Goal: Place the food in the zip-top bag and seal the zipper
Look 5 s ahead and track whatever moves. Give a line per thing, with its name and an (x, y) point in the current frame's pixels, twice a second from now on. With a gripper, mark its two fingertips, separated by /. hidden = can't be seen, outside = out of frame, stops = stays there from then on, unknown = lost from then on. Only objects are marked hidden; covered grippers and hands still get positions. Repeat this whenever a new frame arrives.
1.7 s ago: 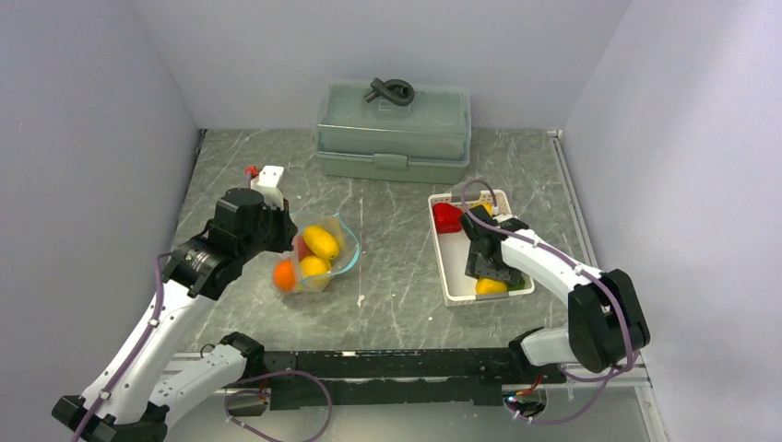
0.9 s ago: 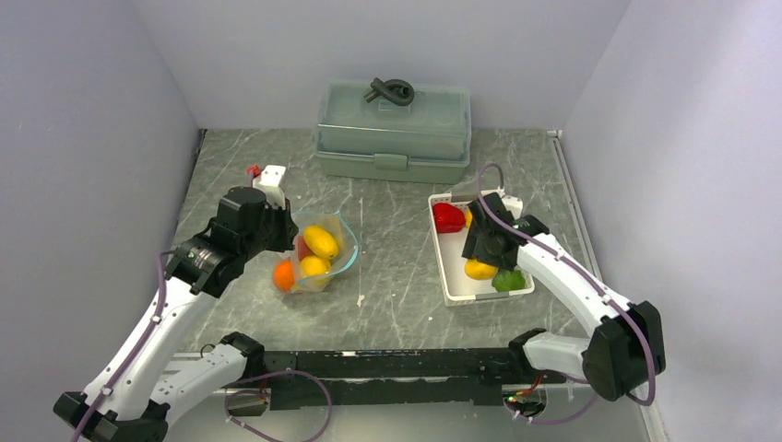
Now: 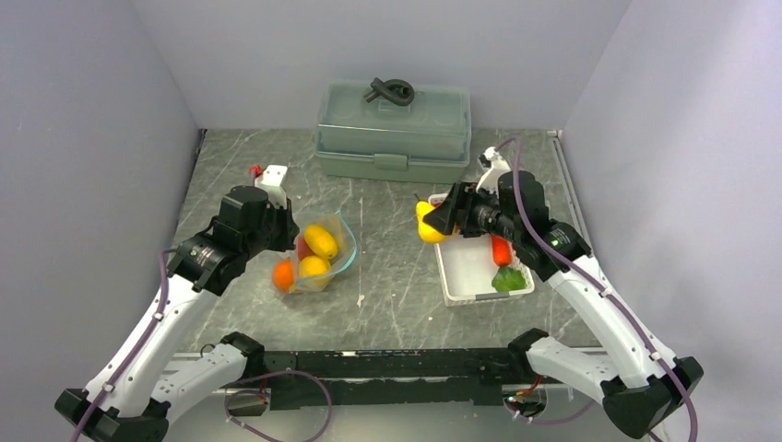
yellow pear: (429, 223) (388, 232) (346, 242) (326, 248) (322, 253) stops
robot's right gripper: (426, 218)/(447, 217) (364, 240)/(383, 231) (326, 245)/(347, 235) (313, 240)/(337, 235) (310, 244)/(336, 239) (309, 235)/(342, 229) (347, 227)/(382, 221) (428, 225)/(464, 226) (469, 235)/(499, 237) (480, 240)/(505, 240) (485, 243)/(509, 243)

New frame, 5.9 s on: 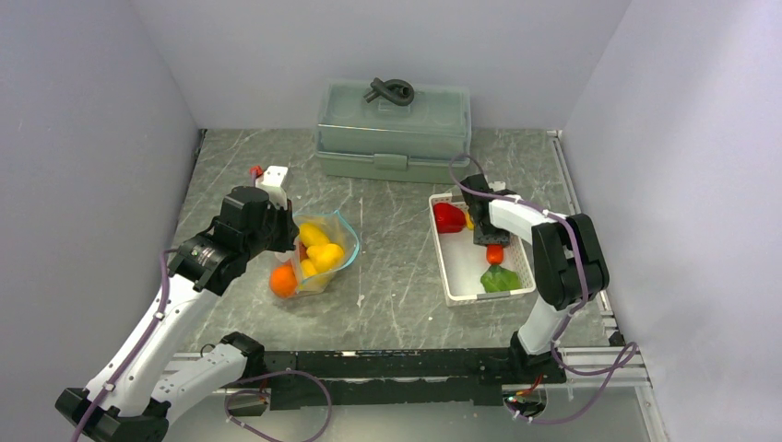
carrot with green leaves: (496, 250) (500, 242) (482, 221) (442, 219) (407, 248) (384, 269) (363, 271) (341, 262) (321, 263) (316, 263) (313, 264)
robot's right gripper: (490, 244)/(504, 244) (495, 229)/(510, 231) (482, 209)/(497, 212) (433, 208)/(445, 206) (394, 242)/(404, 237) (366, 273)/(374, 268) (350, 269)/(361, 266) (330, 257)/(343, 254) (316, 254)/(346, 246) (343, 253)/(371, 239) (340, 260)/(356, 247)

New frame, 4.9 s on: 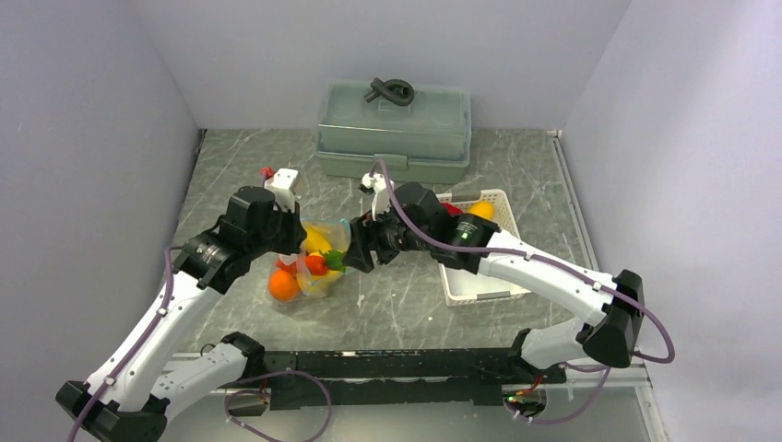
carrot with green leaves: (313, 264) (313, 264) (309, 266) (305, 268) (303, 270) (305, 271) (306, 271) (302, 271) (297, 272) (294, 273) (308, 280)
round orange: (283, 284) (283, 284) (279, 282) (276, 275) (275, 274) (275, 274) (275, 274) (274, 268) (274, 260) (275, 256) (280, 265)
oblong yellow mango: (316, 241) (316, 241) (315, 241) (314, 241) (314, 241) (316, 241) (318, 242) (316, 243) hidden hidden (329, 258)
robot's left gripper: (306, 234)/(306, 234) (305, 234)/(305, 234) (306, 234)/(306, 234) (306, 235)/(306, 235) (306, 235)/(306, 235) (306, 235)/(306, 235) (306, 235)/(306, 235) (306, 235)/(306, 235) (307, 237)/(307, 237) (307, 247)/(307, 247) (313, 254)/(313, 254)
robot's right gripper: (343, 261)/(361, 247) (335, 266)/(347, 256) (329, 261)/(336, 255) (319, 271)/(331, 261) (314, 273)/(325, 263) (323, 267)/(335, 259) (335, 277)/(341, 274) (325, 283)/(330, 281) (303, 276)/(307, 274) (308, 279)/(316, 276) (319, 267)/(336, 258)

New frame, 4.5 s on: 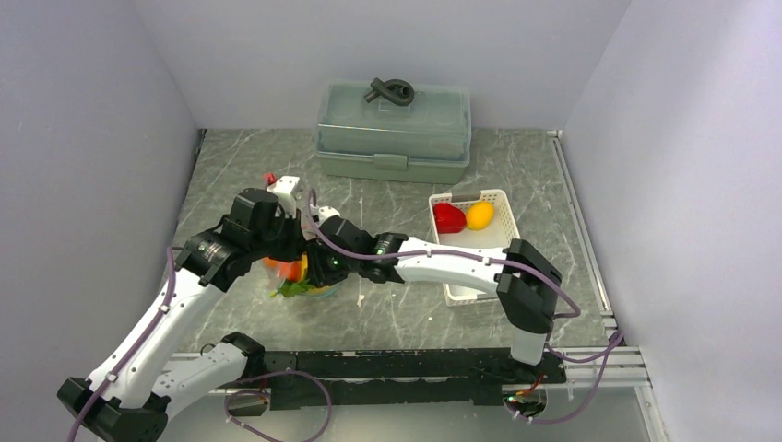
clear zip-top bag: (305, 264) (314, 269) (321, 271) (327, 272) (329, 271) (329, 269) (335, 265) (343, 259) (343, 260) (341, 273) (346, 279)
yellow pear: (309, 266) (321, 274) (329, 279) (335, 279) (338, 280) hidden hidden hidden hidden (358, 278) (361, 283)
carrot with green leaves: (293, 272) (307, 280) (318, 282) (325, 281) (329, 280) (330, 278) (333, 267) (335, 254) (334, 257) (347, 282) (350, 290)
round orange: (275, 255) (280, 264) (286, 270) (293, 274) (296, 274) (296, 269) (298, 266) hidden hidden (308, 294) (308, 293)
oblong yellow mango: hidden (329, 258) (332, 256) (339, 253) (343, 252) (344, 249) (352, 240) (362, 233) (360, 232) (347, 246) (353, 260)
round yellow fruit: hidden (307, 280) (310, 281) (316, 283) (319, 282) (317, 277) (319, 275) hidden hidden (334, 294) (334, 297)
robot's left gripper: (307, 246)/(307, 246) (312, 254)/(312, 254) (333, 249)/(333, 249) (349, 253)/(349, 253) (345, 253)/(345, 253) (343, 256)/(343, 256) (342, 257)/(342, 257) (345, 267)/(345, 267) (343, 266)/(343, 266) (352, 263)/(352, 263) (351, 263)/(351, 263)
robot's right gripper: (307, 280)/(315, 276) (317, 266)/(334, 258) (335, 288)/(350, 281) (332, 292)/(349, 287) (329, 291)/(339, 289) (328, 287)/(337, 286) (328, 281)/(336, 281) (330, 268)/(337, 269) (329, 268)/(343, 270) (338, 258)/(355, 259) (353, 257)/(370, 255)

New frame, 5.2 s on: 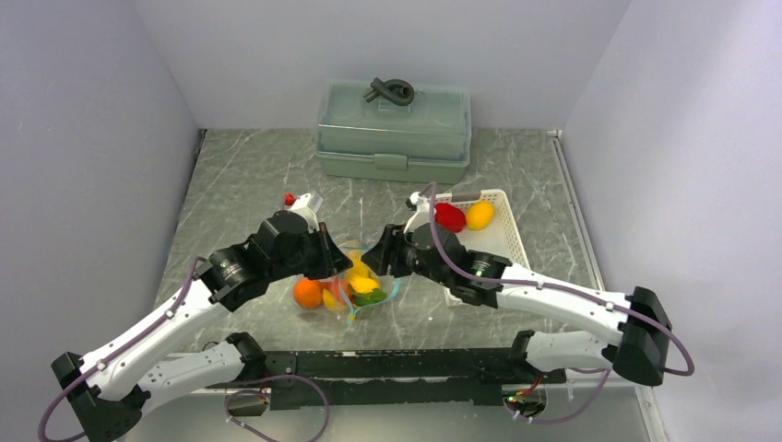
carrot with green leaves: (351, 292) (351, 292) (349, 292) (349, 291) (349, 290) (349, 293) (347, 293) (338, 298) stops
robot's right gripper: (363, 257)/(379, 255) (380, 268)/(381, 268) (367, 302)/(367, 302) (358, 301)/(358, 301) (356, 296)/(357, 295) (372, 274)/(373, 274) (355, 293)/(355, 293) (336, 308)/(336, 308) (345, 291)/(349, 289) (383, 256)/(405, 247) (436, 226)/(474, 223)

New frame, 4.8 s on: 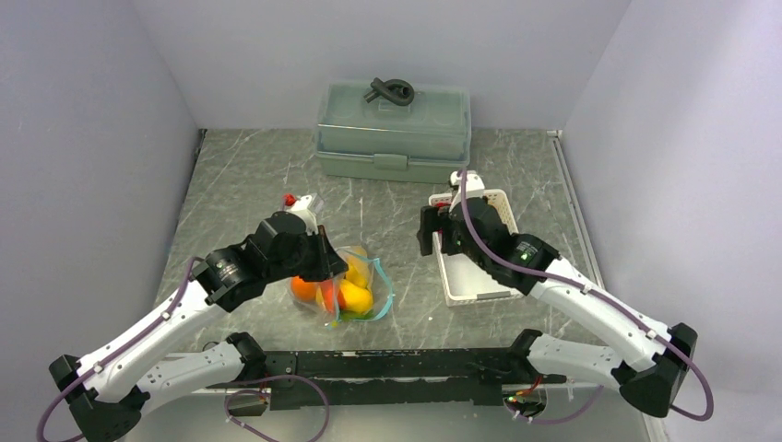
yellow lemon: hidden hidden (480, 215) (482, 215) (483, 215) (466, 217) (443, 219) (416, 236) (383, 268) (360, 279) (353, 280)
robot's right gripper: (419, 234)/(456, 227) (456, 216)/(493, 220) (471, 208)/(501, 221) (470, 213)/(496, 226) (474, 214)/(493, 225) (473, 205)/(492, 216) (455, 204)/(474, 209) (414, 252)/(429, 243) (389, 292)/(399, 275) (360, 295)/(374, 276) (353, 285)/(370, 268)

